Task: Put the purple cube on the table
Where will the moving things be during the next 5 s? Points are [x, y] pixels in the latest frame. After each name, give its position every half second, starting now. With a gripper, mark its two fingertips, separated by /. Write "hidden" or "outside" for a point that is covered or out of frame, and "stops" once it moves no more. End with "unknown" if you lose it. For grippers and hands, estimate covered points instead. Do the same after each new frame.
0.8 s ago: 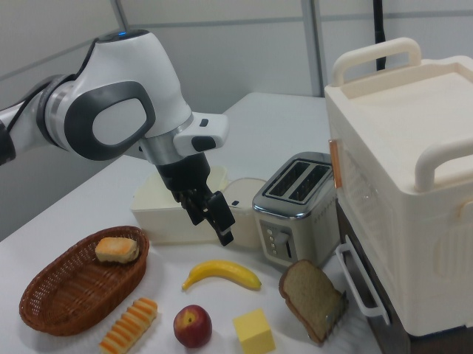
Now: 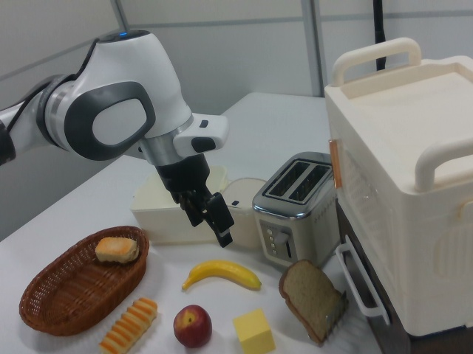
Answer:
gripper: [227, 243]/[200, 225] [236, 258]/[212, 234] [267, 308]/[250, 271] [309, 346]/[294, 303] outside/[321, 332] outside outside outside outside outside [276, 321]/[266, 303]

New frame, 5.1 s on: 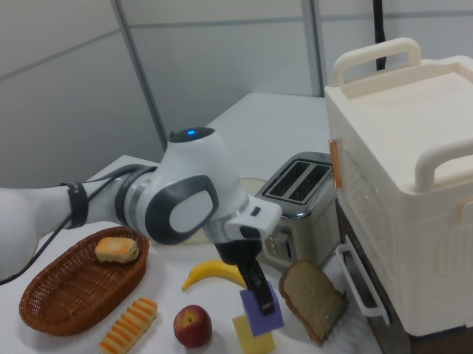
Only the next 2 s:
purple cube: [262, 309] [248, 302] [234, 295] [232, 288] [237, 282]
gripper: [270, 312]/[261, 295] [234, 262]/[222, 250] [222, 256]/[209, 244] [224, 257]/[205, 239] [217, 239]/[198, 223]

